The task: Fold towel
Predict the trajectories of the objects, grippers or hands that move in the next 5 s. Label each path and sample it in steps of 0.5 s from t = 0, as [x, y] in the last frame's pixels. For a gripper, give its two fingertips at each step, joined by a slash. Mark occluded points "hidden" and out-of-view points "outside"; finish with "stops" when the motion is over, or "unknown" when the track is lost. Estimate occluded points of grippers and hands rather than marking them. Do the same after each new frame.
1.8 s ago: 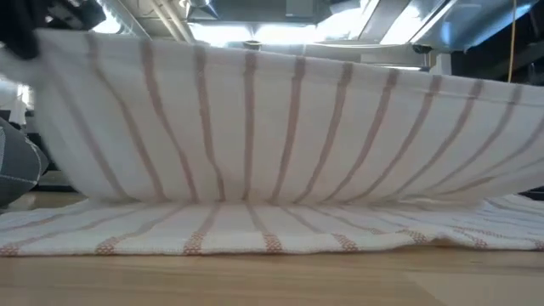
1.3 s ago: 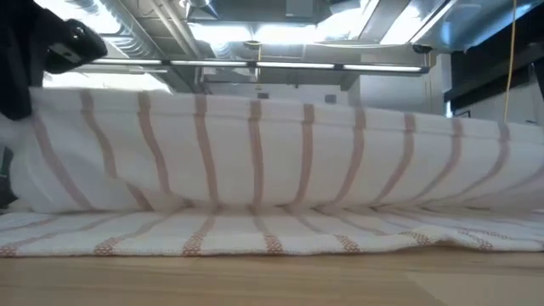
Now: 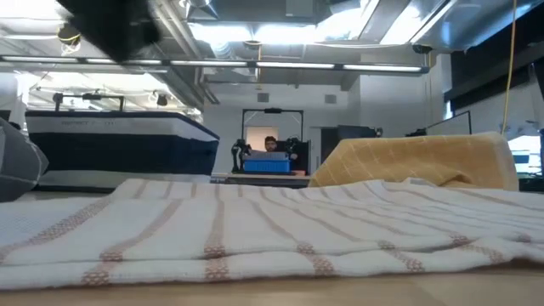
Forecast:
robot's left gripper: [149, 74]/[128, 48] [120, 220]/[107, 228] [101, 175]/[90, 179] [175, 196]/[168, 200] [158, 214]/[151, 219] [133, 217]/[125, 223] [113, 218]/[104, 224] [119, 213]/[109, 220] stops
robot's right gripper: outside [532, 193]/[507, 184] outside [440, 166]/[428, 154] [423, 193]/[412, 182] [421, 172]/[421, 171] [422, 169]/[421, 168] [432, 164]/[421, 158] [432, 204]/[413, 190] [414, 195]/[398, 180] [406, 197]/[400, 192]

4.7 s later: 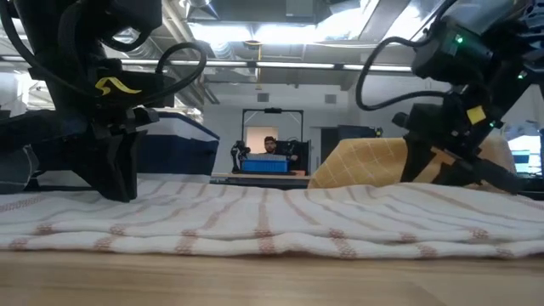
robot's left gripper: [121, 213]/[112, 219] [119, 212]/[111, 219] [103, 209]/[95, 217] [105, 207]/[96, 215] [150, 159]/[146, 162] [127, 198]/[125, 203] [155, 171]/[152, 174] [121, 198]/[115, 201] [147, 119]/[134, 104] [50, 139]/[13, 132] outside
robot's right gripper: [418, 203]/[401, 188] [407, 190]/[405, 188] [422, 173]/[419, 171] [426, 175]/[414, 163] [412, 144]/[400, 150] [458, 214]/[440, 209] [393, 155]/[381, 158] [470, 216]/[452, 211] [461, 212]/[446, 207] [454, 210]/[438, 204] [448, 209]/[432, 202]

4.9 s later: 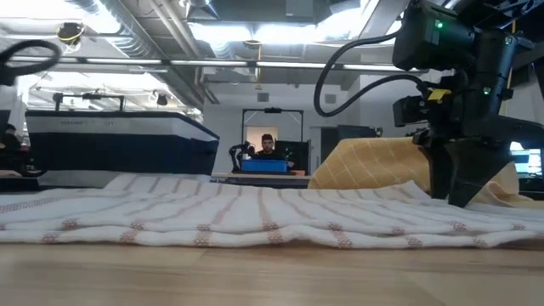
robot's left gripper: outside [69, 81]/[41, 71] [128, 169]/[121, 177] [132, 187]/[128, 195] [112, 183]/[91, 183] [103, 209]/[81, 216] [101, 210]/[79, 217] [100, 211]/[77, 218] [87, 213]/[84, 214] [96, 210]/[94, 211] [119, 186]/[98, 191]
robot's right gripper: [453, 210]/[437, 204] [455, 197]/[437, 195] [402, 162]/[379, 168] [442, 221]/[404, 224] [461, 151]/[430, 158] [492, 195]/[462, 191] [498, 202]/[466, 195] [521, 230]/[485, 220] [507, 227]/[505, 226] [504, 226]/[501, 226] [510, 229]/[482, 220]

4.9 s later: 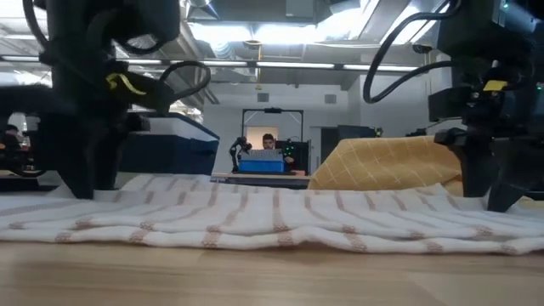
white towel with red stripes: [272, 215] [272, 217] [272, 215] [273, 182] [273, 149] [278, 130] [280, 120] [284, 128] [287, 141] [283, 157] [276, 179]
robot's left gripper: [107, 193]/[88, 198] [108, 203]/[85, 208] [91, 211]/[90, 211] [121, 125]/[121, 125] [146, 75]/[146, 75] [126, 53]/[126, 53] [128, 61]/[128, 61] [111, 44]/[111, 44] [154, 61]/[154, 61] [4, 175]/[1, 176] outside
robot's right gripper: [509, 229]/[483, 220] [509, 229]/[481, 220] [502, 226]/[496, 225] [473, 165]/[473, 165] [431, 85]/[431, 85] [453, 77]/[452, 77] [446, 63]/[446, 63] [470, 28]/[469, 28] [424, 61]/[424, 61] outside outside

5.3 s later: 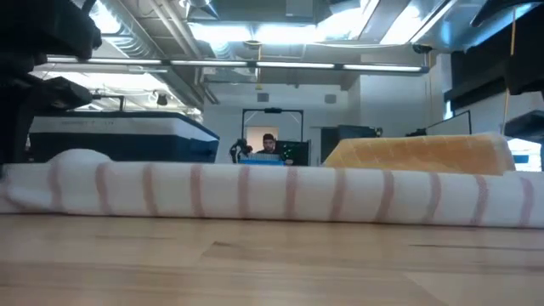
white towel with red stripes: [272, 192] [272, 196] [272, 201] [273, 204] [275, 204] [275, 204] [262, 205] [228, 206] [204, 211] [203, 217] [208, 225]
robot's left gripper: outside [141, 117]/[128, 111] [137, 200]/[129, 206] [118, 204]/[108, 212] [159, 144]/[154, 145] [127, 173]/[121, 175] [122, 181]/[118, 182] [75, 205]/[63, 198] [50, 172]/[27, 152] [97, 221]/[81, 214] [97, 221]/[72, 213]
robot's right gripper: outside [526, 128]/[487, 137] [433, 208]/[412, 199] [438, 218]/[419, 209] [439, 135]/[423, 136] [470, 189]/[453, 187] [453, 154]/[442, 169] [402, 204]/[397, 195] [372, 156]/[367, 157] [389, 208]/[382, 195] [350, 193]/[345, 181]

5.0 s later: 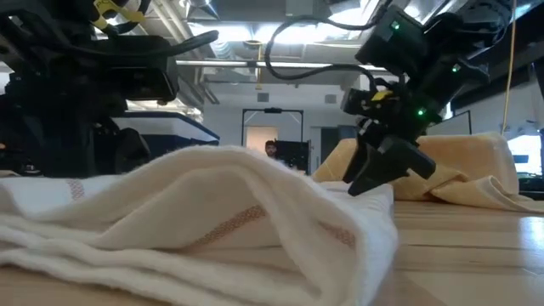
white towel with red stripes: [208, 225] [208, 225] [187, 228] [226, 227] [234, 229] [251, 229] [272, 212] stops
robot's left gripper: [97, 221]/[72, 213] [195, 151]/[187, 139] [182, 206]/[182, 201] [175, 199]/[174, 200] [83, 174]/[62, 157] [80, 230]/[64, 230] [114, 212]/[102, 213] [100, 163]/[86, 159] [71, 163]/[53, 159] [109, 154]/[101, 151] [79, 184]/[76, 177]
robot's right gripper: [350, 193]/[345, 181] [355, 174]/[355, 166] [419, 218]/[418, 213] [468, 214]/[466, 212] [380, 175]/[379, 167] [442, 222]/[442, 215] [488, 213]/[470, 205] [441, 174]/[420, 171] [498, 203]/[470, 205] [488, 191]/[464, 195] [480, 192]/[457, 194]

